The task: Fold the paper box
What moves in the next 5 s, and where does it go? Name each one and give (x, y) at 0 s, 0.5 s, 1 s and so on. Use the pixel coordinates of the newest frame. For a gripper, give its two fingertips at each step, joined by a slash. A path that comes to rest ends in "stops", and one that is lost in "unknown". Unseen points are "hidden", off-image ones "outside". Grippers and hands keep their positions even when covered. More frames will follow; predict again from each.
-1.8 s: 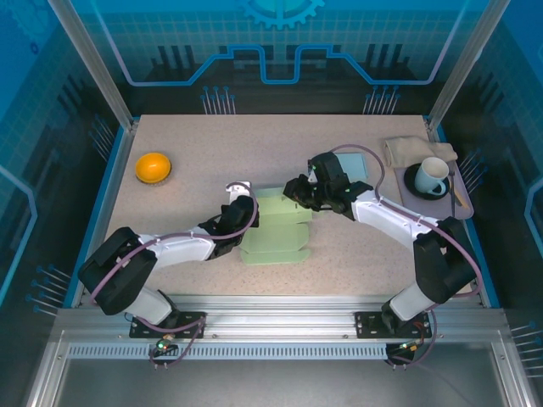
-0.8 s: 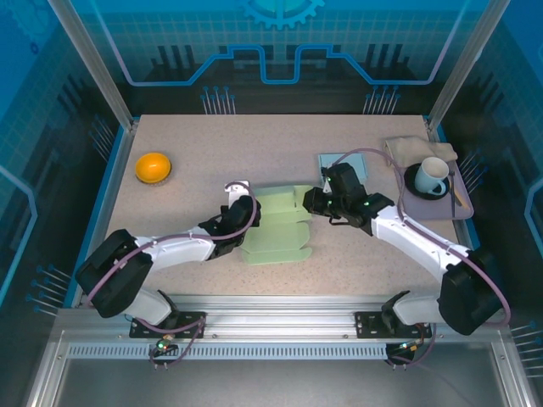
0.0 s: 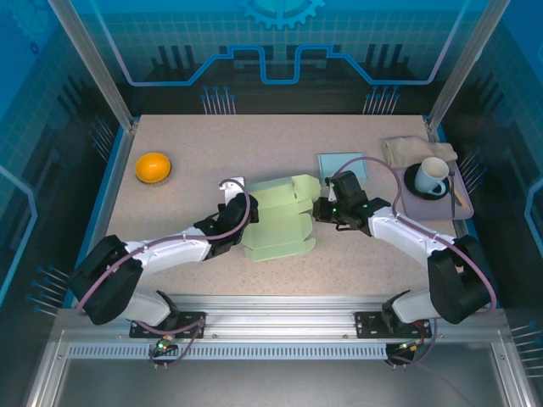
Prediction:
green paper box: (277, 218) (276, 219) (275, 221) (274, 223) (273, 229) (271, 232) (271, 232) (271, 232) (270, 231) (268, 230) (266, 227)
robot's right gripper: (316, 210)/(318, 210) (297, 207)/(300, 207) (294, 211)/(298, 211) (311, 196)/(325, 189) (320, 212)/(325, 196) (320, 221)/(323, 201) (326, 222)/(330, 203) (317, 227)/(319, 208) (309, 223)/(312, 204) (301, 221)/(305, 206) (295, 214)/(300, 205)

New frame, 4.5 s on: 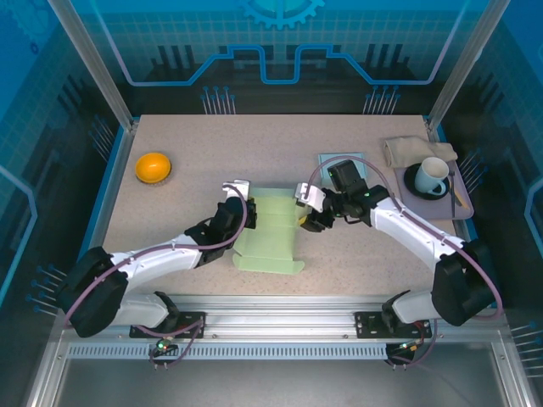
green paper box: (268, 230) (266, 227) (269, 221) (266, 222) (266, 218) (265, 215) (265, 220) (269, 224) (267, 229) stops
robot's left gripper: (247, 198)/(248, 199) (241, 199)/(243, 199) (239, 198)/(241, 198) (236, 199)/(237, 198) (230, 204)/(232, 203) (226, 205)/(228, 205) (225, 207)/(227, 207) (234, 208)/(236, 208) (235, 211)/(238, 210) (230, 215)/(232, 215) (230, 215)/(232, 215)
robot's right gripper: (300, 221)/(304, 206) (296, 214)/(301, 205) (293, 203)/(299, 195) (282, 209)/(288, 201) (273, 205)/(281, 197) (265, 200)/(272, 194) (266, 202)/(270, 198) (279, 202)/(284, 201) (283, 208)/(293, 205) (277, 215)/(291, 209) (274, 212)/(285, 208)

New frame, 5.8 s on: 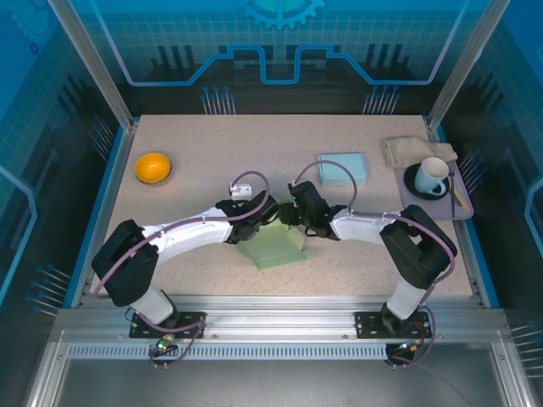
green paper box: (268, 231) (262, 234) (262, 235) (267, 235) (264, 233) (275, 229) (286, 228) (290, 228) stops
robot's left gripper: (235, 214)/(237, 214) (227, 216)/(229, 216) (226, 216)/(229, 216) (232, 214)/(234, 214) (228, 214)/(231, 214) (244, 206)/(246, 206) (262, 201)/(264, 201) (265, 201)/(267, 202) (259, 210)/(272, 214) (252, 197)/(266, 199) (252, 219)/(264, 226)
robot's right gripper: (284, 209)/(297, 207) (274, 221)/(288, 216) (274, 225)/(286, 222) (282, 219)/(289, 217) (280, 216)/(296, 213) (309, 191)/(325, 190) (307, 188)/(322, 188) (309, 205)/(322, 206) (313, 207)/(324, 208) stops

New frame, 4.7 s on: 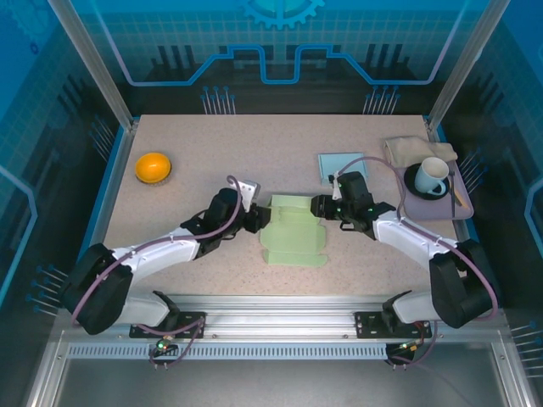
green paper box: (294, 230) (294, 230) (291, 226) (292, 216) (294, 217) (294, 221) (295, 224) (296, 226) (297, 225) (298, 224) (291, 218)
robot's left gripper: (255, 205)/(268, 210) (257, 214)/(269, 221) (269, 204)/(277, 209) (270, 193)/(272, 193) (273, 194)/(274, 195) (278, 199)/(280, 200) (265, 209)/(275, 217) (253, 201)/(265, 207) (243, 231)/(257, 231) (255, 246)/(269, 244) (269, 236)/(269, 236)
robot's right gripper: (314, 205)/(326, 205) (314, 204)/(326, 204) (310, 203)/(322, 203) (313, 202)/(325, 202) (312, 203)/(327, 203) (319, 199)/(334, 200) (318, 198)/(333, 200) (319, 198)/(333, 200) (320, 195)/(335, 197) stops

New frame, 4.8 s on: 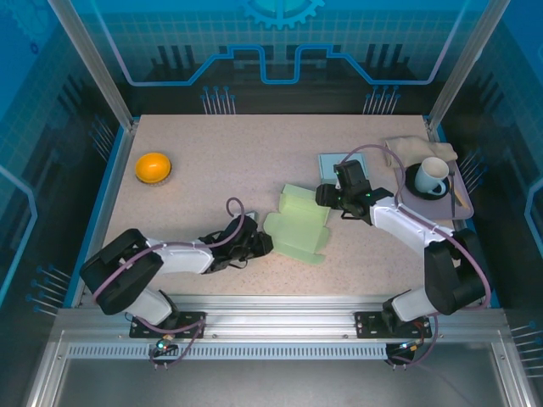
green paper box: (299, 223) (279, 210) (260, 198) (246, 212) (246, 229) (264, 222) stops
robot's left gripper: (267, 243)/(270, 243) (254, 223)/(254, 223) (216, 202)/(217, 202) (232, 204)/(232, 204) (258, 218)/(258, 219) (283, 205)/(280, 221) (273, 183)/(280, 204) (215, 215)/(232, 220) (226, 200)/(240, 205) (233, 194)/(244, 198) (240, 202)/(248, 205)
robot's right gripper: (322, 195)/(337, 197) (325, 193)/(343, 195) (346, 177)/(367, 175) (364, 189)/(390, 183) (368, 202)/(396, 194) (377, 211)/(404, 206) (365, 214)/(389, 207) (327, 215)/(345, 208) (313, 221)/(331, 213) stops

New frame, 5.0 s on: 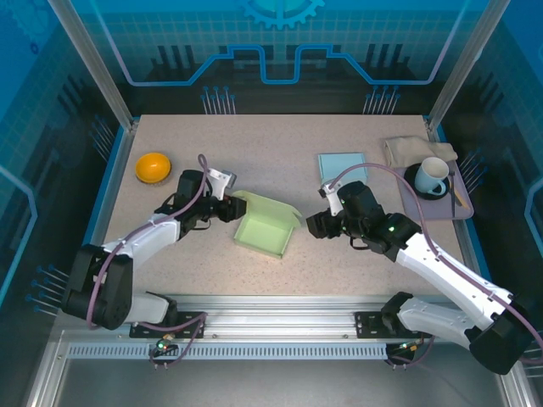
green paper box: (267, 223) (267, 226) (268, 227) (270, 227) (270, 231) (270, 232) (269, 233) (277, 222) (285, 210) (291, 207) (297, 215)
robot's left gripper: (240, 202)/(248, 205) (241, 207)/(247, 209) (242, 208)/(247, 210) (244, 208)/(248, 208) (243, 219)/(244, 219) (242, 220)/(242, 220) (242, 220)/(242, 220) (242, 215)/(242, 215) (248, 204)/(249, 204) (269, 192)/(270, 192) (274, 202)/(275, 202)
robot's right gripper: (311, 219)/(329, 211) (297, 223)/(314, 216) (289, 223)/(306, 215) (282, 223)/(296, 219) (284, 223)/(299, 219) (288, 221)/(301, 211) (291, 222)/(299, 216) (293, 219)/(295, 218) (296, 206)/(299, 206) (316, 191)/(319, 191) (321, 203)/(323, 203)

